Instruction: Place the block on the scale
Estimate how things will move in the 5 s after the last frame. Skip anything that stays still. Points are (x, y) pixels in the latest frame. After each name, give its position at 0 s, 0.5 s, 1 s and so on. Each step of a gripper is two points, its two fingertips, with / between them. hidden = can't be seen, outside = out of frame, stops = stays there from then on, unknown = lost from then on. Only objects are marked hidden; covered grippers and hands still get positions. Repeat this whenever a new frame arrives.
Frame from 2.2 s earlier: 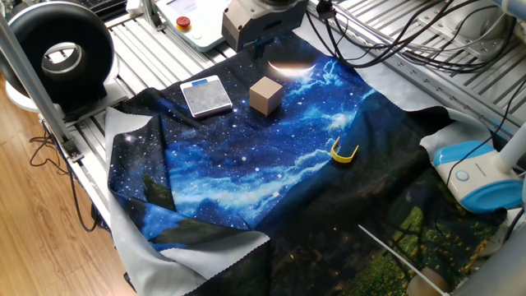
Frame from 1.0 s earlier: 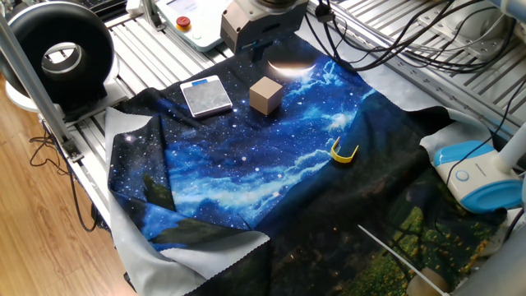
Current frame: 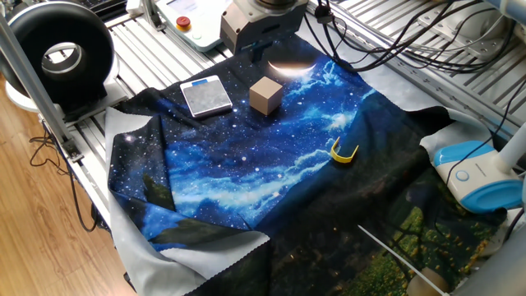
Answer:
gripper: (253, 61)/(256, 60) (255, 61)/(258, 60) (259, 64)/(262, 63) (266, 73)/(268, 72) (266, 83)/(269, 81) (268, 96)/(271, 95) (267, 103)/(270, 102) (279, 105)/(281, 103) (295, 107)/(298, 106) (312, 113)/(315, 112) (307, 103)/(310, 101)

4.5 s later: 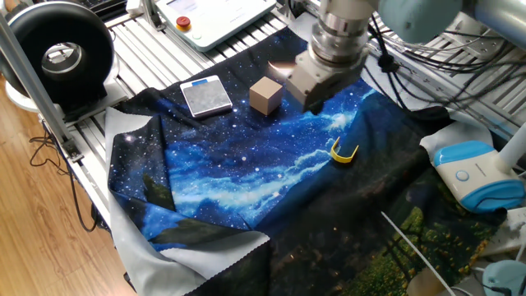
gripper: (313, 114)/(316, 112) (305, 100)/(308, 99) (283, 77)/(285, 76) (272, 81)/(275, 79) (274, 85)/(277, 84) (279, 80)/(281, 79) (277, 76)/(280, 75) (275, 77)/(278, 76) (274, 80)/(277, 79) (274, 78)/(276, 77) (274, 76)/(277, 74)

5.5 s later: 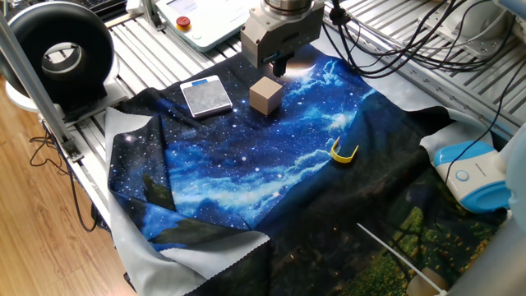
gripper: (278, 76)/(280, 75) (271, 77)/(274, 76) (268, 77)/(271, 76) (257, 82)/(266, 79) (255, 82)/(258, 81) (251, 81)/(265, 74) (249, 84)/(269, 73) (245, 90)/(270, 74) (247, 92)/(270, 76) (248, 96)/(272, 80) (251, 100)/(274, 83)

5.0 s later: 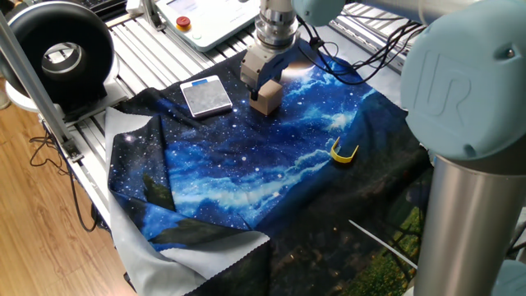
wooden block: (265, 95) (265, 95) (265, 95) (265, 95) (265, 94) (264, 87) (261, 78) (253, 74) (230, 75) (223, 79) (219, 78)
gripper: (251, 100)/(274, 83) (254, 100)/(271, 88) (253, 102)/(271, 89) (255, 100)/(267, 92) (260, 96)/(262, 95) (258, 87)/(260, 86) (258, 78)/(260, 77) (247, 73)/(250, 72) (227, 73)/(230, 72) (217, 77)/(220, 76) (214, 77)/(216, 76)

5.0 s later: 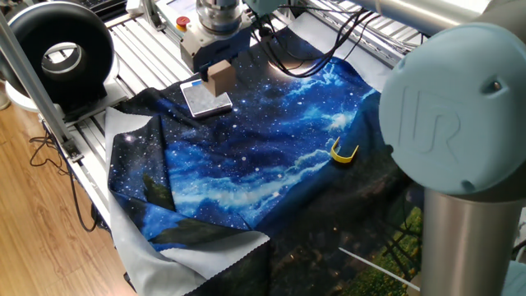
wooden block: (219, 78) (213, 69) (205, 64) (206, 66) (215, 74) (226, 81) (230, 85) (226, 88) (220, 90) (216, 90) (215, 90)
gripper: (213, 75)/(216, 74) (208, 63)/(210, 62) (200, 57)/(202, 56) (201, 63)/(203, 62) (208, 70)/(210, 69) (224, 81)/(226, 80) (226, 86)/(228, 85) (220, 88)/(223, 87) (214, 88)/(217, 87) (209, 88)/(211, 87) (209, 87)/(211, 86)

